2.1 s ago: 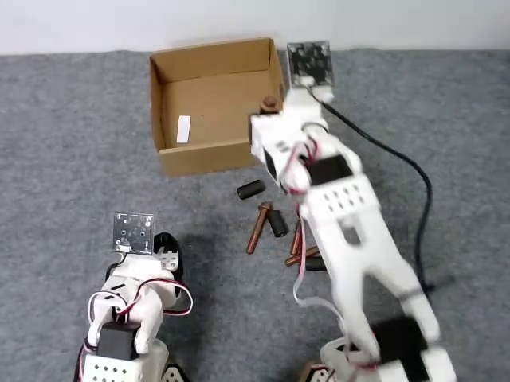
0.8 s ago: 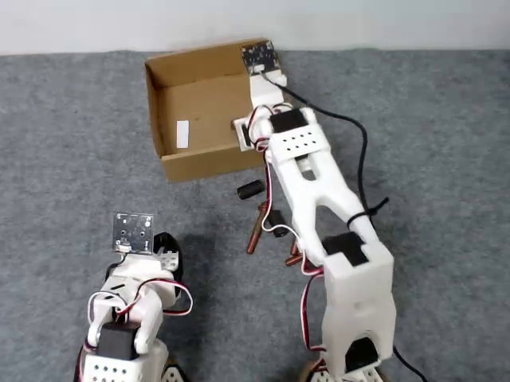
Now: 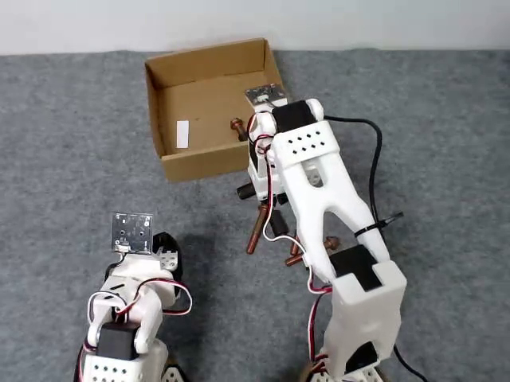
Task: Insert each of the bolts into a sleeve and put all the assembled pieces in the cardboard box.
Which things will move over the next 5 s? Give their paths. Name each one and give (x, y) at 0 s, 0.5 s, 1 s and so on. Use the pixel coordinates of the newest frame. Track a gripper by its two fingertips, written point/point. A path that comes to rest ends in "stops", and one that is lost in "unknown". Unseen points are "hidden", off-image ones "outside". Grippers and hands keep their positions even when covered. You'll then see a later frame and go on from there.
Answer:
black sleeve: (277, 223) (276, 223) (273, 222) (279, 210) hidden hidden (366, 255) (379, 251) stops
left gripper: (162, 235)/(167, 235) (162, 235)/(167, 235) (162, 235)/(167, 235) (162, 235)/(167, 235) (161, 234)/(167, 234) (161, 235)/(167, 235) (160, 227)/(166, 228) (174, 207)/(183, 208) (216, 192)/(229, 193) (241, 187)/(257, 188) (243, 195)/(257, 198)
right gripper: (266, 205)/(284, 200) (266, 220)/(286, 214) (265, 223)/(281, 218) (270, 211)/(285, 207) (310, 229)/(325, 229) (343, 249)/(358, 251) (356, 251)/(374, 255) (367, 247)/(386, 254) stops

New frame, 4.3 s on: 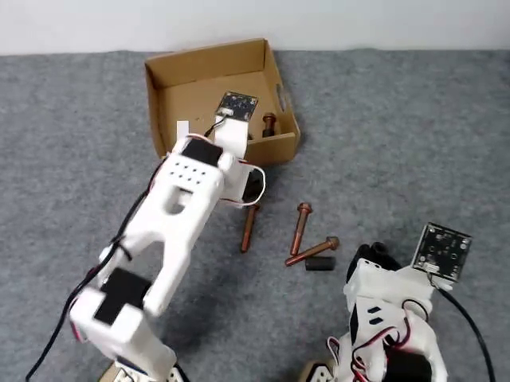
copper bolt: (249, 225) (249, 224) (249, 223) (249, 222) (247, 223) (215, 223) (211, 219) (229, 230) (242, 245) (247, 247) (250, 247)
black sleeve: (379, 251) (379, 251) (379, 251) (379, 251) (363, 251) (336, 254) (295, 265) (260, 278) stops
left gripper: (241, 183)/(257, 185) (243, 192)/(257, 194) (244, 201)/(257, 203) (246, 209)/(257, 213) (245, 205)/(257, 208) (210, 206)/(224, 210) (199, 202)/(216, 205) (213, 214)/(232, 219) (226, 226)/(245, 233) (233, 226)/(251, 234) (236, 227)/(254, 234)
right gripper: (367, 247)/(386, 254) (367, 247)/(386, 254) (367, 247)/(386, 254) (367, 247)/(386, 254) (352, 248)/(372, 252) (326, 253)/(345, 253) (285, 266)/(304, 260) (250, 283)/(268, 271) (247, 280)/(265, 267) stops

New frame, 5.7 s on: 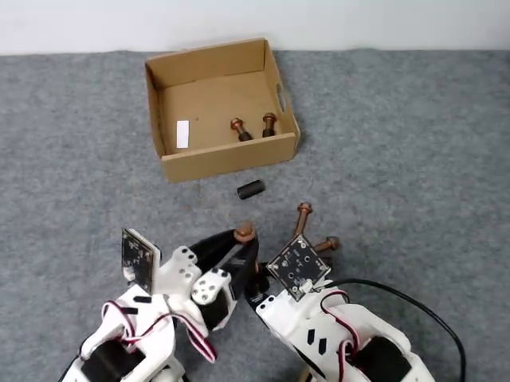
copper bolt: (245, 137) (245, 137) (245, 137) (245, 137) (245, 137) (245, 137) (245, 137) (241, 138) (232, 140) (234, 139) hidden
black sleeve: (247, 141) (247, 141) (247, 141) (247, 141) (247, 141) (247, 141) (247, 141) (243, 142) (233, 143) hidden hidden
copper bolt: (251, 252) (252, 266) (254, 278) (272, 270) (302, 249) (298, 179) (273, 111) (257, 102) hidden hidden hidden
black sleeve: (257, 277) (255, 279) (255, 282) (272, 271) (302, 250) (298, 179) (284, 118) hidden hidden hidden hidden
left gripper: (237, 234)/(254, 241) (240, 252)/(259, 260) (242, 257)/(263, 275) (217, 250)/(234, 268) (172, 242)/(182, 248) (153, 239)/(160, 240) (151, 239)/(157, 240) stops
right gripper: (247, 283)/(265, 269) (247, 284)/(264, 271) (247, 286)/(263, 273) (263, 272)/(281, 263) (290, 248)/(311, 244) (287, 176)/(307, 174) (264, 110)/(281, 107) (251, 112)/(266, 108) (250, 133)/(265, 128) (255, 152)/(270, 143) (253, 178)/(267, 165)

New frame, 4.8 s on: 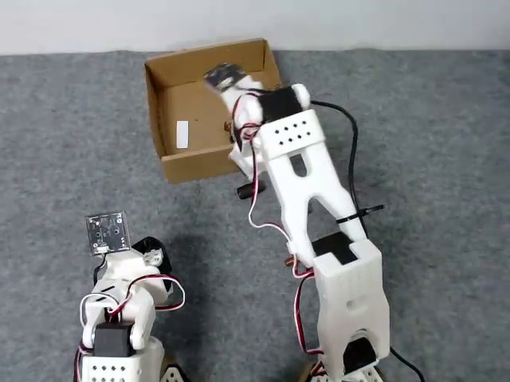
black sleeve: (251, 189) (251, 189) (251, 189) hidden hidden hidden hidden hidden hidden (386, 268) (389, 265)
left gripper: (149, 239)/(155, 240) (149, 239)/(155, 240) (149, 239)/(155, 240) (149, 239)/(155, 240) (149, 239)/(155, 240) (147, 238)/(153, 239) (135, 234)/(141, 235) (123, 230)/(130, 231) (130, 225)/(137, 226) (193, 213)/(200, 215) (264, 205)/(277, 210)
right gripper: (258, 163)/(273, 152) (251, 190)/(263, 175) (252, 197)/(258, 180) (253, 197)/(251, 181) (253, 193)/(250, 179) (259, 185)/(265, 174) (297, 213)/(305, 205) (336, 241)/(345, 235) (366, 262)/(379, 261) (375, 264)/(392, 268) (379, 259)/(397, 266)

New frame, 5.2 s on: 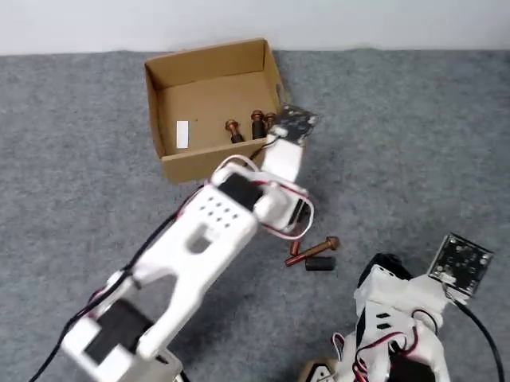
copper bolt: (300, 228) (300, 228) (302, 219) (307, 197) (312, 176) (284, 195) (257, 214) (238, 231) (233, 243) (229, 255) (236, 263)
black sleeve: (390, 263) (390, 263) (386, 262) (373, 261) (361, 259) (347, 262) (332, 264) (314, 270) (288, 281) (263, 291) (250, 292)
left gripper: (291, 205)/(305, 210) (294, 211)/(310, 217) (299, 205)/(315, 210) (305, 181)/(319, 185) (311, 157)/(323, 160) (282, 177)/(296, 181) (253, 197)/(269, 203) (232, 214)/(249, 220) (223, 226)/(241, 232) (214, 238)/(233, 244) (219, 245)/(239, 252)
right gripper: (381, 257)/(399, 264) (381, 257)/(399, 264) (376, 257)/(394, 263) (363, 256)/(382, 261) (351, 255)/(370, 259) (336, 259)/(355, 261) (321, 262)/(341, 263) (303, 269)/(322, 267) (279, 282)/(297, 275) (254, 295)/(272, 283) (240, 296)/(257, 282)

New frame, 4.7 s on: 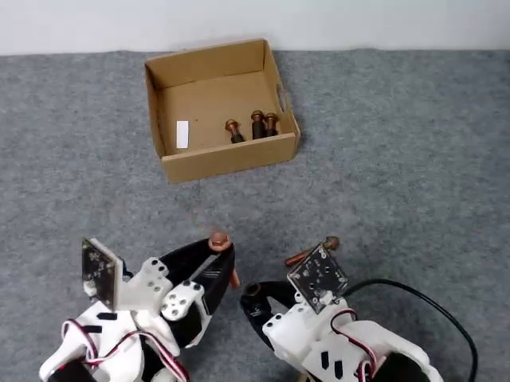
copper bolt: (227, 260) (241, 265) (233, 250) (237, 260) (241, 269) (244, 276) (248, 276) (270, 265) (294, 223) (289, 163) (284, 103)
black sleeve: (253, 295) (247, 290) (245, 288) (245, 287) (245, 285) (245, 283) (248, 279) (270, 266) (294, 224) (289, 163) (284, 103)
left gripper: (210, 243)/(230, 249) (226, 246)/(245, 254) (214, 232)/(234, 238) (220, 244)/(240, 250) (226, 255)/(245, 262) (231, 262)/(250, 271) (227, 257)/(254, 274) (194, 236)/(220, 254) (158, 222)/(164, 223) (155, 234)/(162, 235) (153, 246)/(159, 247)
right gripper: (245, 300)/(261, 286) (237, 293)/(253, 279) (236, 293)/(253, 279) (236, 292)/(254, 278) (237, 291)/(254, 277) (237, 288)/(254, 274) (239, 282)/(257, 268) (260, 266)/(280, 253) (282, 220)/(304, 213) (277, 159)/(298, 154) (272, 98)/(292, 95)

